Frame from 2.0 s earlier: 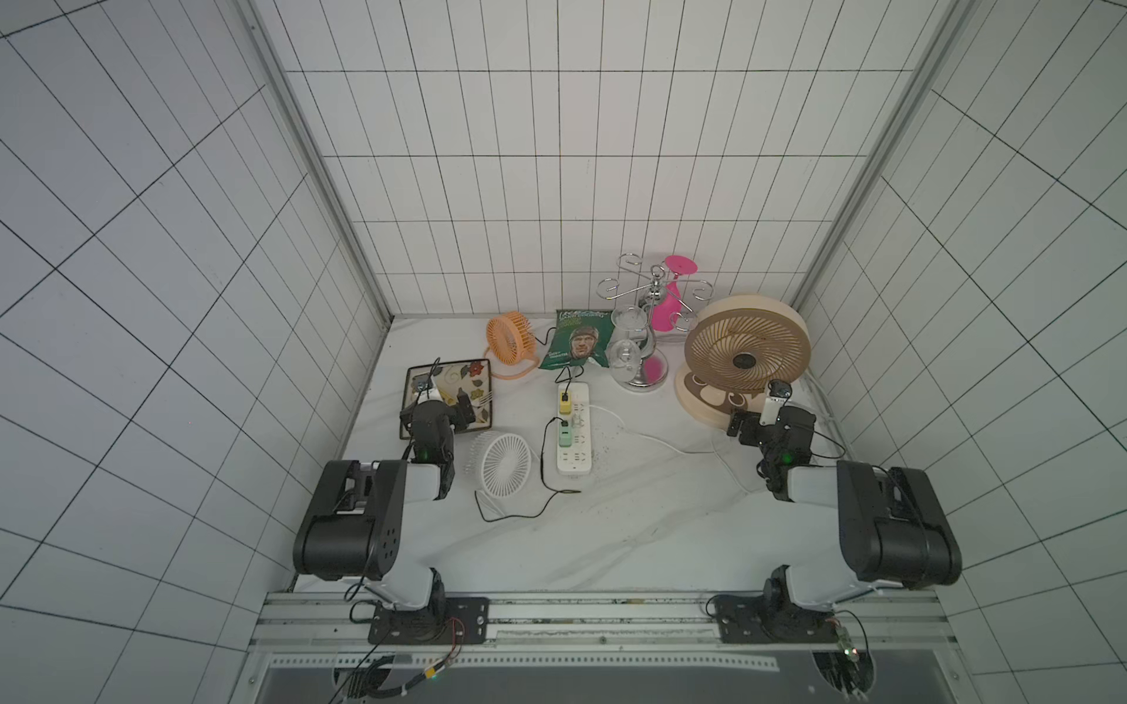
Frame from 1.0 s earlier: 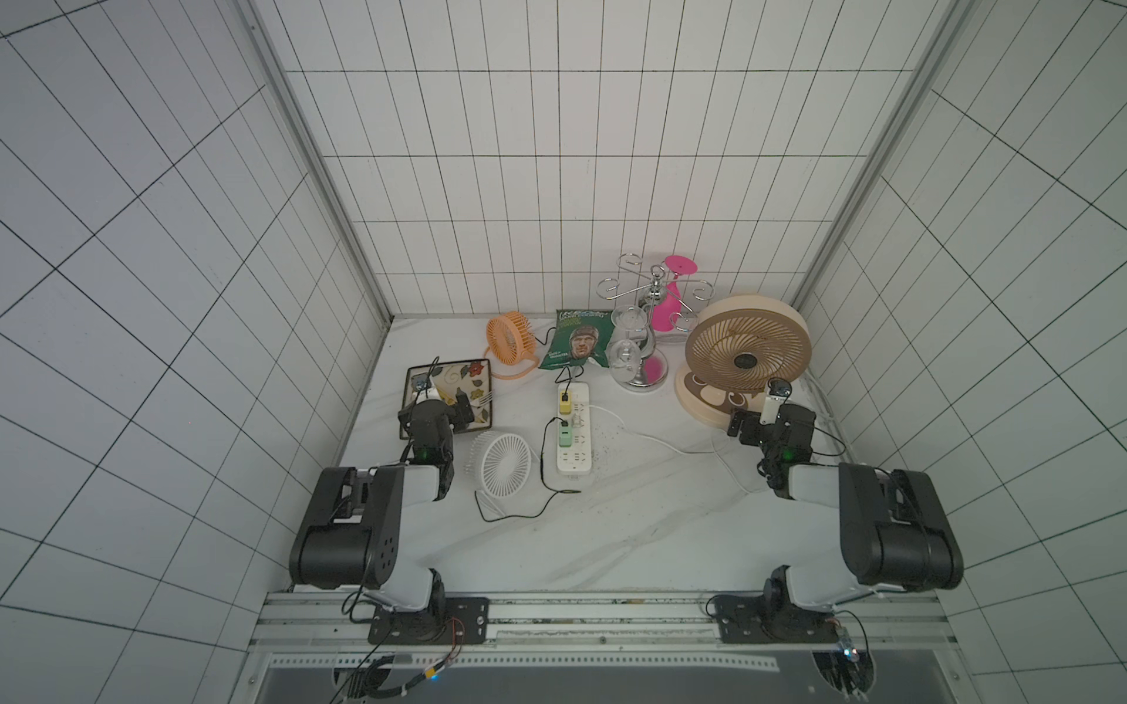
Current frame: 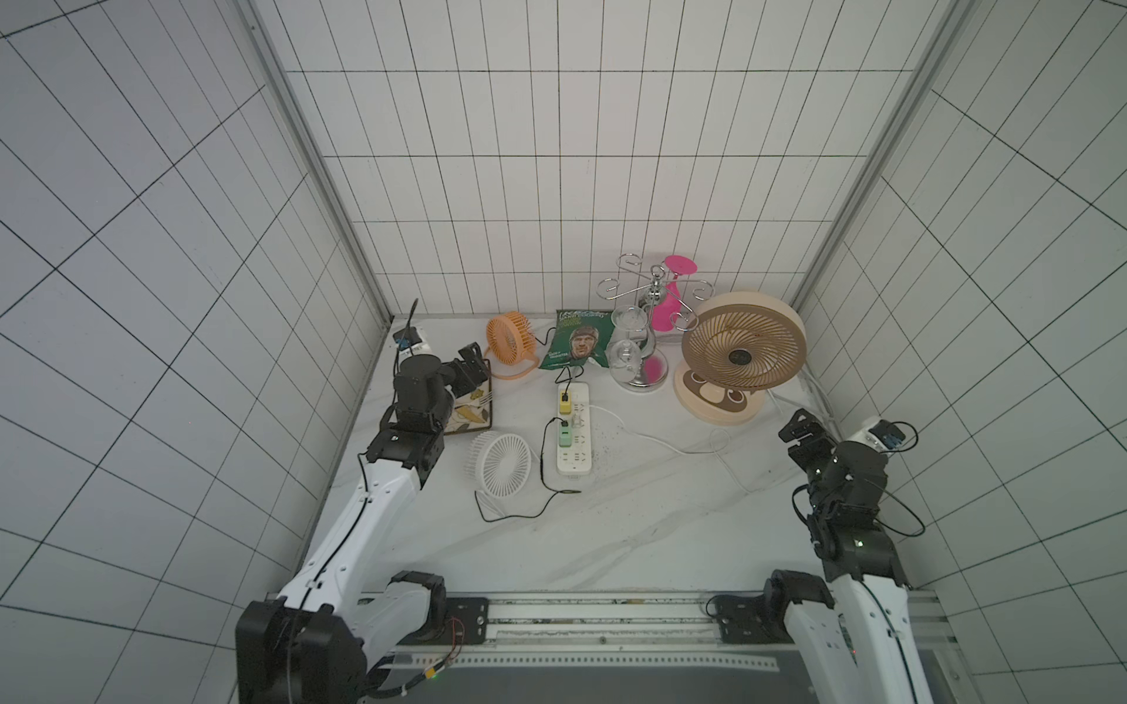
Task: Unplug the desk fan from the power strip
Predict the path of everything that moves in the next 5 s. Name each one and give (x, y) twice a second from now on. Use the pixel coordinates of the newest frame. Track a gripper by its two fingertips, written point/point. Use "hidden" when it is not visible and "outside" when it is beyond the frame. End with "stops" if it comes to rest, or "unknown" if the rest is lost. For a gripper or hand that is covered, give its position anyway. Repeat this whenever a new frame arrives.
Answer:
small white fan: (502, 465) (502, 465) (502, 465) (490, 462) (477, 459) stops
robot's left gripper: (436, 366)/(475, 346) (538, 420)/(573, 402) (543, 453)/(577, 429) (534, 455)/(566, 429) (505, 454)/(537, 426) (540, 430)/(575, 419) (554, 427)/(582, 422) (556, 425)/(578, 422) (556, 429)/(573, 427) stops
robot's right gripper: (800, 411)/(835, 447) (772, 403)/(811, 431) (765, 396)/(810, 420) (702, 410)/(753, 411) (650, 430)/(698, 416) (632, 426)/(675, 427) (617, 435)/(653, 446) (609, 431)/(639, 445) (602, 438)/(628, 451) (590, 436)/(614, 446) (582, 440)/(602, 448)

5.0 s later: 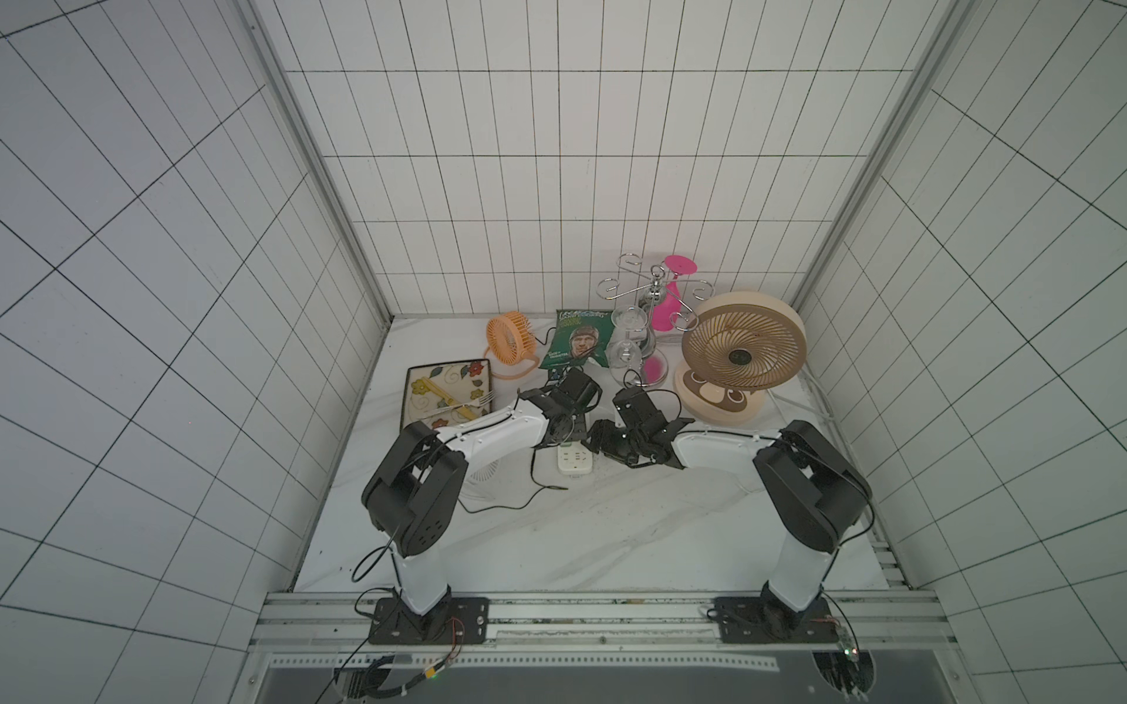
green plug adapter: (565, 435) (565, 436) (565, 436) (562, 438) (561, 438) (560, 436) hidden (528, 449) (523, 459) (505, 463) (532, 458)
robot's left gripper: (559, 429)/(570, 427) (560, 430)/(571, 429) (560, 431)/(572, 430) (556, 433)/(568, 432) (555, 434)/(567, 433) (562, 409)/(574, 407) (534, 419)/(546, 416) (521, 441)/(532, 436) (516, 453)/(526, 448) (500, 457)/(511, 452) (528, 452)/(537, 447)
robot's right gripper: (582, 440)/(602, 448) (578, 442)/(596, 448) (578, 443)/(592, 448) (574, 443)/(588, 448) (571, 439)/(587, 443) (571, 439)/(587, 443) (575, 443)/(599, 446) (589, 437)/(618, 440) (602, 429)/(631, 431) stops

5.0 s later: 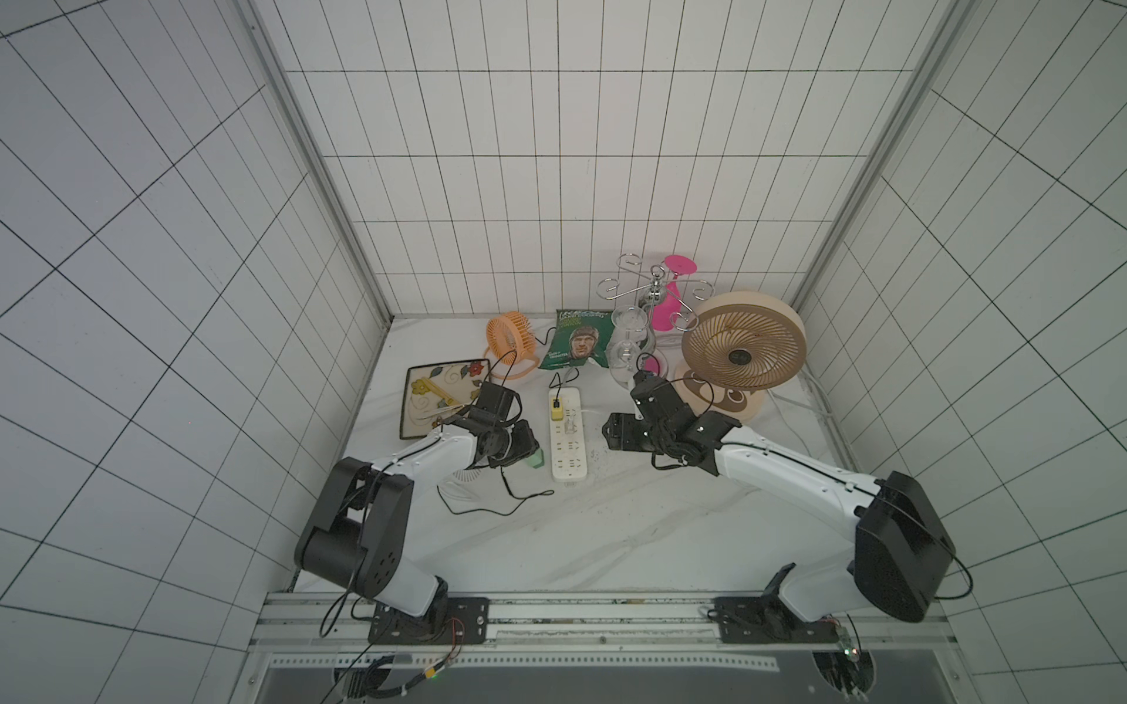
green plug adapter: (532, 458) (530, 458) (530, 458) (529, 460) (525, 470) (518, 475) stops
robot's left gripper: (528, 452)/(537, 447) (498, 459)/(526, 448) (537, 428)/(553, 418) (542, 432)/(555, 421) (540, 451)/(551, 441) (532, 447)/(544, 437) (521, 435)/(530, 422) (516, 438)/(525, 425) (525, 440)/(535, 427) (544, 447)/(553, 435) (553, 456)/(562, 447)
robot's right gripper: (604, 430)/(633, 432) (607, 430)/(637, 432) (601, 428)/(630, 427) (584, 415)/(613, 411) (585, 414)/(615, 409) (570, 412)/(599, 406) (562, 415)/(583, 410) (564, 421)/(578, 418) (567, 423)/(572, 422) (572, 437)/(576, 436) (573, 444)/(578, 442)

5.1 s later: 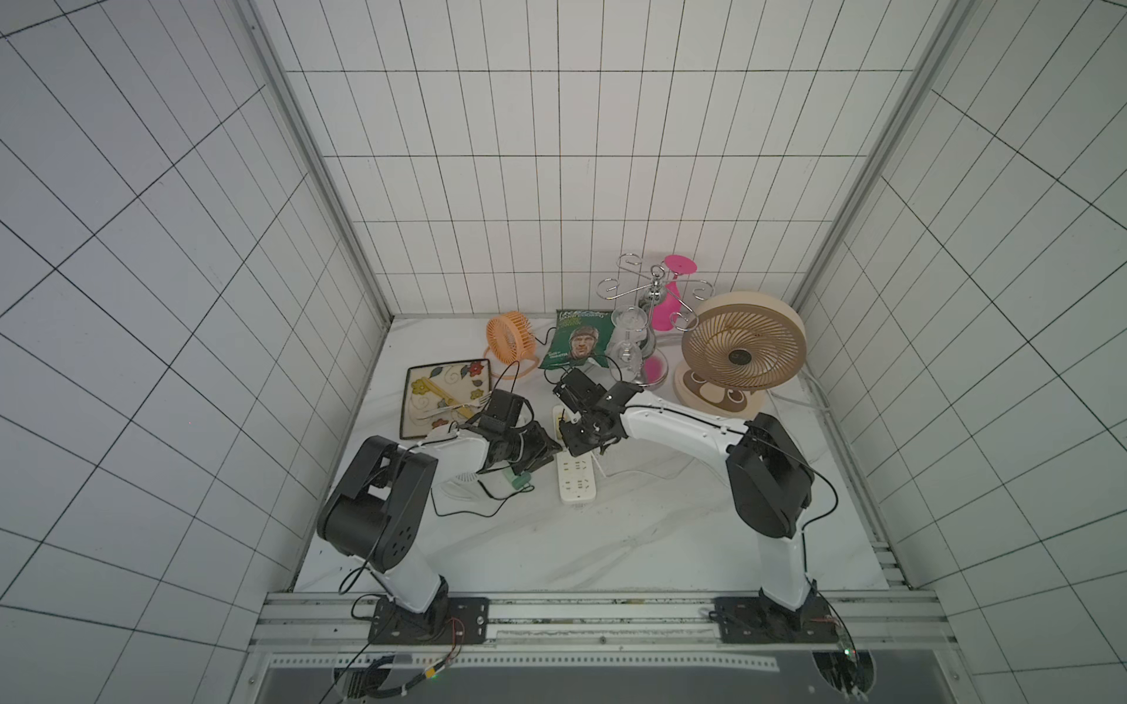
robot's right gripper: (573, 444)/(577, 442) (572, 445)/(576, 442) (572, 444)/(576, 441) (577, 441)/(581, 439) (578, 441)/(583, 440) (579, 442)/(584, 440) (575, 443)/(580, 442) (575, 443)/(580, 442) (576, 442)/(580, 441) (567, 419)/(571, 417) (620, 428)/(625, 427)

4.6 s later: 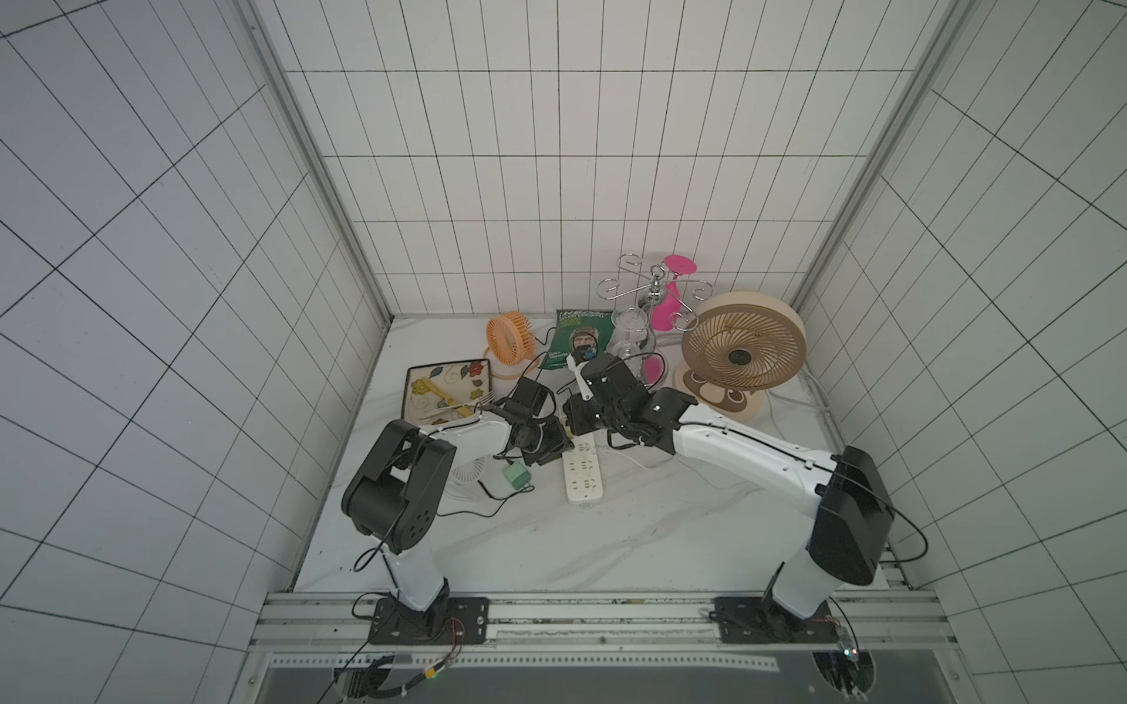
white power strip: (579, 452) (579, 452) (579, 452) (579, 452) (579, 452) (579, 452) (579, 452) (585, 455) (599, 463) stops
robot's left gripper: (560, 459)/(571, 452) (560, 458)/(573, 449) (555, 460)/(570, 451) (543, 455)/(558, 447) (522, 432)/(534, 421) (507, 433)/(518, 420) (500, 438)/(511, 424) (500, 438)/(511, 425) (522, 435)/(535, 420) (549, 443)/(563, 428) (553, 443)/(566, 430)
robot's right gripper: (565, 408)/(570, 407) (646, 428)/(651, 428) (686, 436)/(689, 439) (697, 437)/(717, 456) (662, 418)/(691, 423) (568, 436)/(597, 426) (554, 428)/(577, 422) (563, 426)/(574, 423) (577, 440)/(587, 436) stops

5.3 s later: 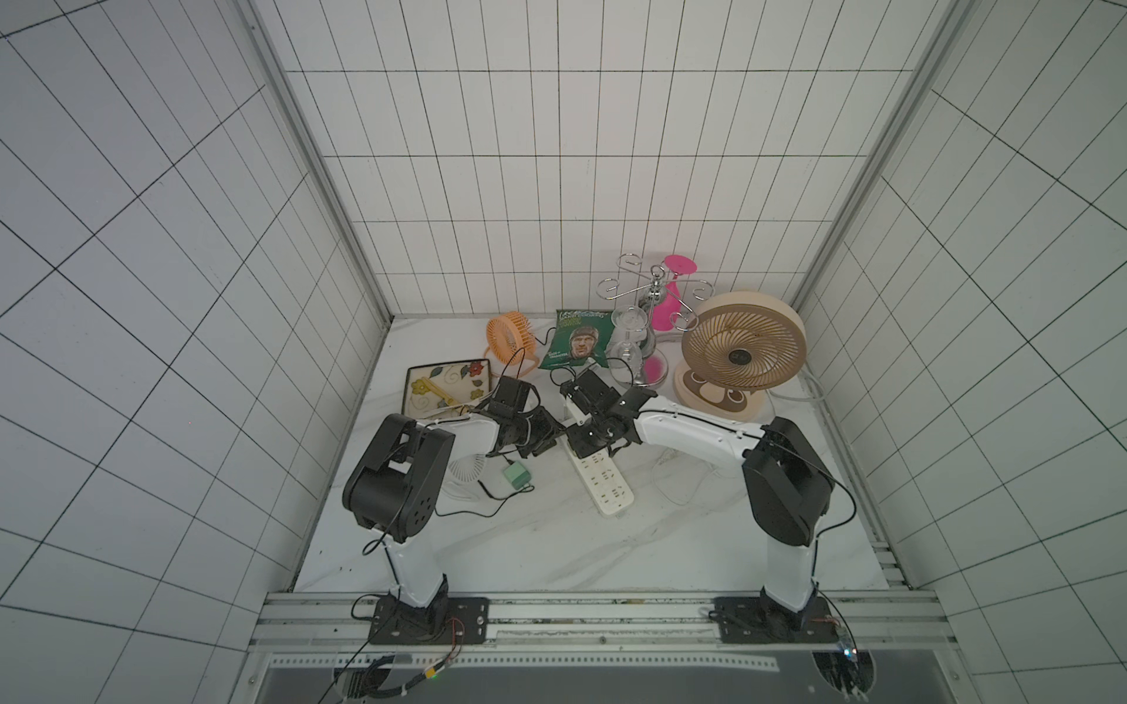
yellow plug adapter: hidden hidden hidden hidden (581, 408) (592, 406) (553, 407) (514, 415) (523, 407) stops
robot's left gripper: (557, 442)/(567, 432) (566, 439)/(571, 435) (566, 439)/(574, 434) (570, 439)/(576, 434) (570, 439)/(577, 434) (556, 441)/(568, 433) (473, 384)/(486, 370) (412, 409)/(427, 390) (396, 408)/(414, 384) (382, 421)/(409, 384) (366, 435)/(397, 401)
robot's right gripper: (571, 446)/(581, 441) (575, 444)/(585, 439) (578, 441)/(588, 435) (582, 439)/(593, 434) (579, 415)/(590, 410) (590, 407)/(602, 404) (555, 402)/(565, 398) (507, 411)/(517, 408) (509, 404)/(540, 405) (582, 407)/(625, 397) (756, 430)/(804, 451)

